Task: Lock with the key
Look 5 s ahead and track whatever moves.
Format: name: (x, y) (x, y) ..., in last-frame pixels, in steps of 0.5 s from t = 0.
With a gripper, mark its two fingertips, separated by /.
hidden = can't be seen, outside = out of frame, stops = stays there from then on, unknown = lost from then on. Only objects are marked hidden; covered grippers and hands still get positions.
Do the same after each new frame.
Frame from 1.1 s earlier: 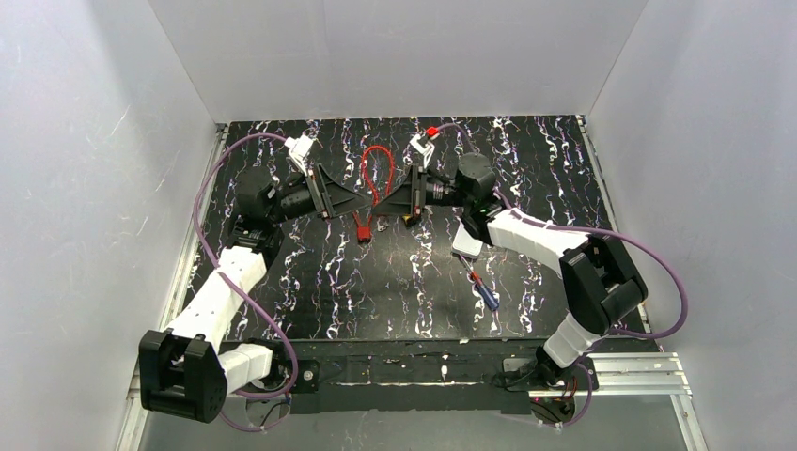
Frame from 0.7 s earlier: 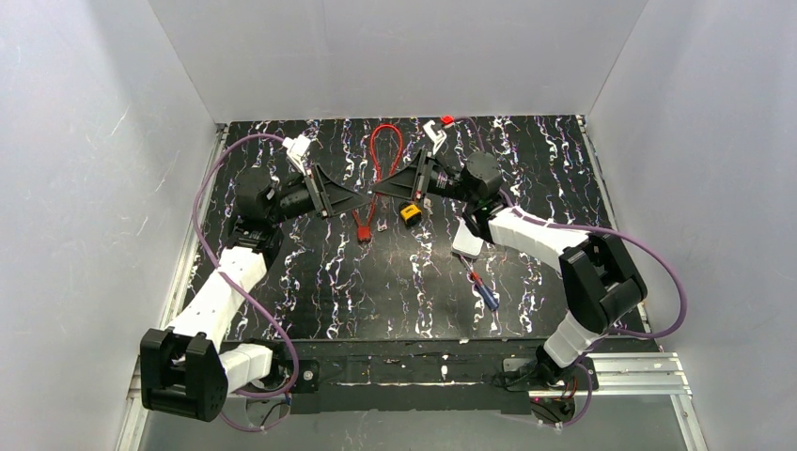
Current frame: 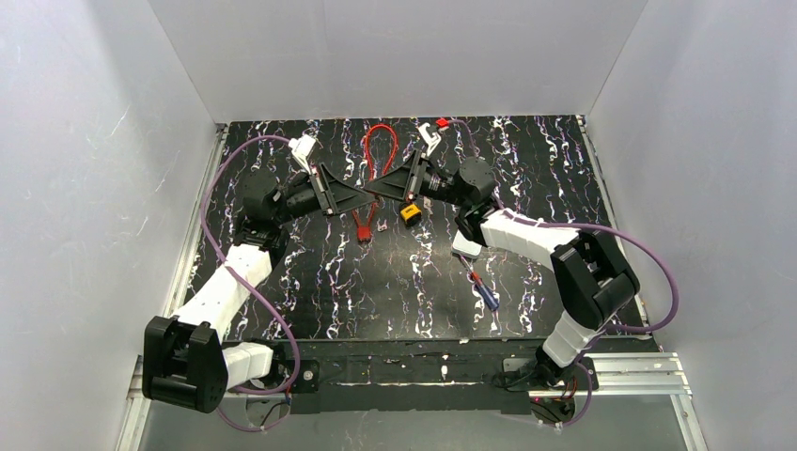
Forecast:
red cable padlock: (380, 159) (380, 157) (378, 149) (374, 141) (378, 150) (395, 135) (399, 134) (394, 147) (351, 187) (321, 211) (312, 216)
small silver key: (376, 196) (378, 197) (380, 190) (383, 186) (380, 190) (387, 195) (376, 195) (350, 192) (308, 193) (296, 202) (294, 204)
left gripper: (375, 196)/(375, 199) (377, 198)/(377, 202) (378, 190)/(378, 194) (382, 186)/(382, 190) (380, 192)/(380, 195) (387, 198)/(386, 202) (375, 197)/(374, 201) (348, 192)/(348, 195) (306, 192)/(305, 196) (293, 201)/(292, 204) (292, 202)/(290, 206)
right gripper: (365, 184)/(364, 191) (363, 181)/(362, 187) (364, 173)/(364, 179) (364, 168)/(364, 174) (367, 174)/(366, 180) (376, 158)/(375, 164) (381, 158)/(379, 164) (380, 173)/(379, 179) (346, 209)/(348, 215) (321, 230)/(327, 236) (313, 233)/(321, 238)

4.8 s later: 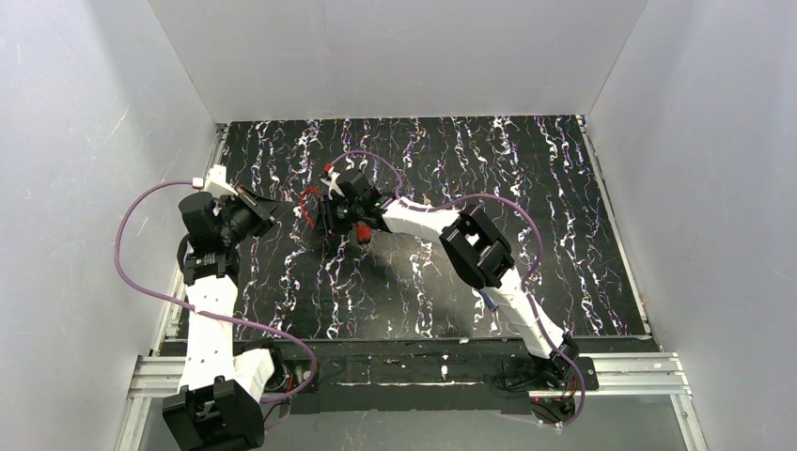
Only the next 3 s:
red cable padlock: (314, 213) (309, 223) (305, 230) stops
small silver key: (295, 204) (292, 203) (292, 203) (322, 216) (333, 237) stops
left gripper: (293, 203)/(291, 207) (289, 201)/(288, 205) (290, 200)/(289, 204) (321, 211)/(318, 214) (334, 232)/(330, 233) (341, 232)/(331, 232) (331, 217)/(310, 216)
right gripper: (313, 232)/(319, 237) (313, 236)/(325, 242) (319, 235)/(334, 241) (381, 202)/(387, 210) (425, 192)/(433, 198) (433, 190)/(442, 197) (476, 187)/(485, 194)

